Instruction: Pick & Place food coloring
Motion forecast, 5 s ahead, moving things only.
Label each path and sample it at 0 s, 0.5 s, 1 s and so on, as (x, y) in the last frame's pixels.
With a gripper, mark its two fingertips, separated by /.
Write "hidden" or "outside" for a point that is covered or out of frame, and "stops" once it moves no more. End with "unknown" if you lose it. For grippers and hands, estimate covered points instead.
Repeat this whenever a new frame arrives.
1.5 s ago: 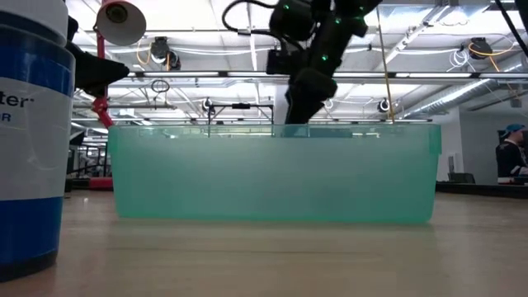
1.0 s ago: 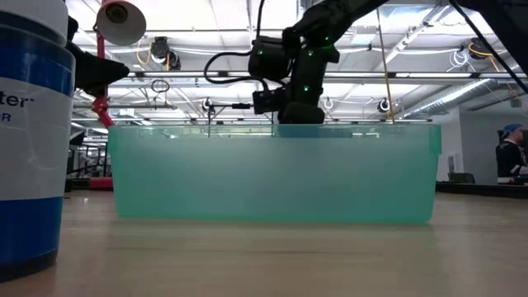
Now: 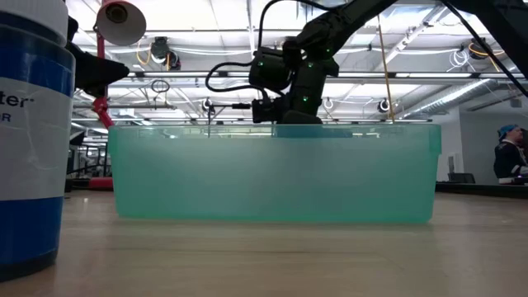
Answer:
robot's right gripper: (287, 173)/(284, 173) (287, 173)/(285, 173) (287, 173)/(286, 173) (293, 181)/(291, 180) (289, 180)/(288, 179) (288, 179)/(287, 178) (281, 147)/(280, 146) (281, 103)/(278, 103) (330, 156)/(326, 156) (351, 180)/(341, 179) (331, 103)/(316, 112)

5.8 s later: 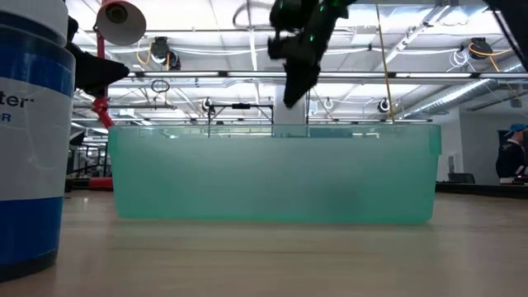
red-brown food coloring bottle: hidden hidden hidden hidden hidden hidden hidden hidden (287, 125) (320, 111) hidden
robot's right gripper: (287, 102)/(290, 104) (300, 155)/(302, 155) (302, 168)/(304, 168) (298, 170)/(300, 170) (298, 173)/(300, 173) (299, 173)/(300, 173) (301, 174)/(301, 174) (301, 173)/(301, 173) (287, 127)/(287, 127) (310, 83)/(309, 85) (343, 140)/(341, 140)

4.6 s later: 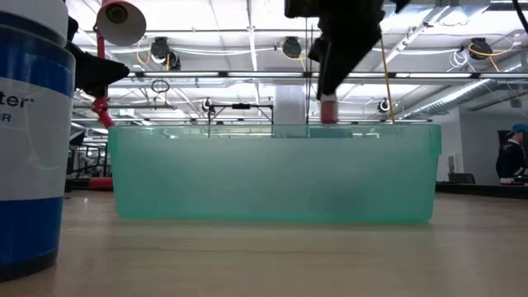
robot's right gripper: (321, 91)/(319, 92) (340, 145)/(339, 145) (336, 164)/(335, 164) (337, 163)/(335, 164) (335, 153)/(333, 155) (320, 87)/(320, 90) (291, 86)/(292, 88) (285, 146)/(286, 146) (278, 174)/(280, 173) (278, 175)/(279, 174) (274, 174)/(276, 174)

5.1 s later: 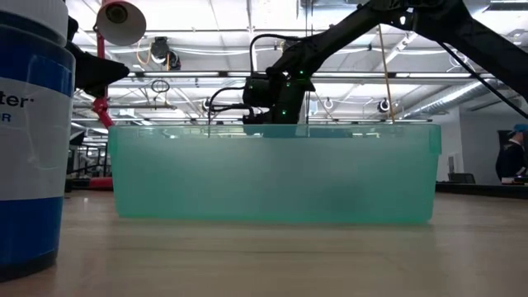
robot's right gripper: (273, 174)/(275, 174) (280, 181)/(281, 181) (280, 181)/(282, 181) (276, 180)/(279, 180) (272, 179)/(275, 179) (273, 179)/(274, 179) (267, 123)/(267, 124) (288, 103)/(285, 104) (283, 151)/(280, 151) (291, 169)/(287, 169) (298, 174)/(290, 174)

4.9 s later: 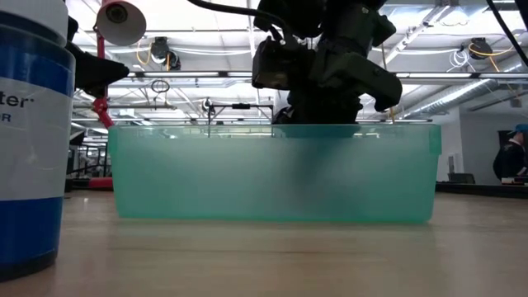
robot's left gripper: (131, 70)/(128, 67) (131, 70)/(128, 67) (131, 70)/(128, 67) (131, 70)/(128, 67) (131, 70)/(128, 67) (131, 56)/(128, 53) (131, 39)/(128, 34) (144, 72)/(144, 68) (205, 100)/(205, 98) (225, 159)/(225, 158) (237, 188)/(237, 187)
robot's right gripper: (297, 174)/(291, 174) (300, 139)/(290, 143) (343, 34)/(336, 42) (407, 79)/(404, 83) (395, 95)/(394, 97) (400, 85)/(398, 90) stops

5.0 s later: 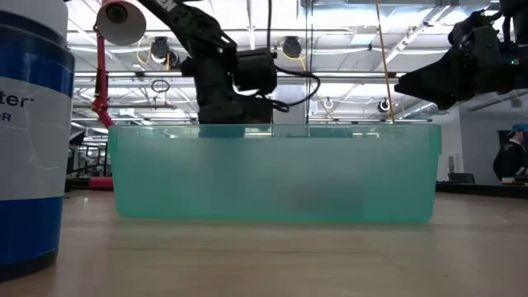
robot's left gripper: (237, 188)/(237, 187) (266, 190)/(267, 189) (298, 155)/(299, 155) (265, 139)/(268, 138) (267, 176)/(274, 179) (268, 188)/(274, 191) (268, 190)/(270, 191) (268, 186)/(269, 186) (281, 142)/(281, 142) (284, 112)/(284, 112) (287, 109)/(287, 109)

